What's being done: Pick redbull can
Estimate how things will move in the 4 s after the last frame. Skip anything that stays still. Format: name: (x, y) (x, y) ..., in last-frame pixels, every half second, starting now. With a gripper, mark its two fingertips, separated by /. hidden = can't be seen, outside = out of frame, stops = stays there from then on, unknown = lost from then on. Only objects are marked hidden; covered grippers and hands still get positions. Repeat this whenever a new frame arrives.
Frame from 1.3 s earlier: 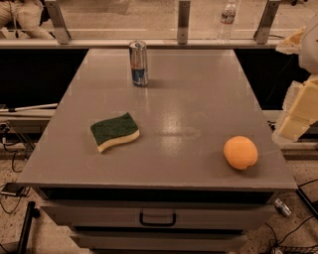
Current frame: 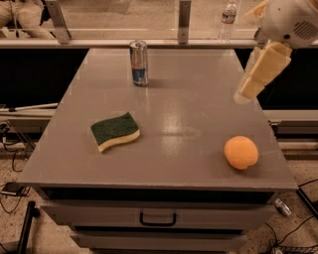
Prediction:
robot gripper: (239, 99)/(247, 16) (212, 87)/(221, 14) (185, 74)/(194, 11) (164, 65)/(174, 12) (156, 65)/(165, 16) (148, 68)/(159, 25) (139, 70)/(150, 30) (135, 67)/(142, 40) (132, 63)/(137, 46)

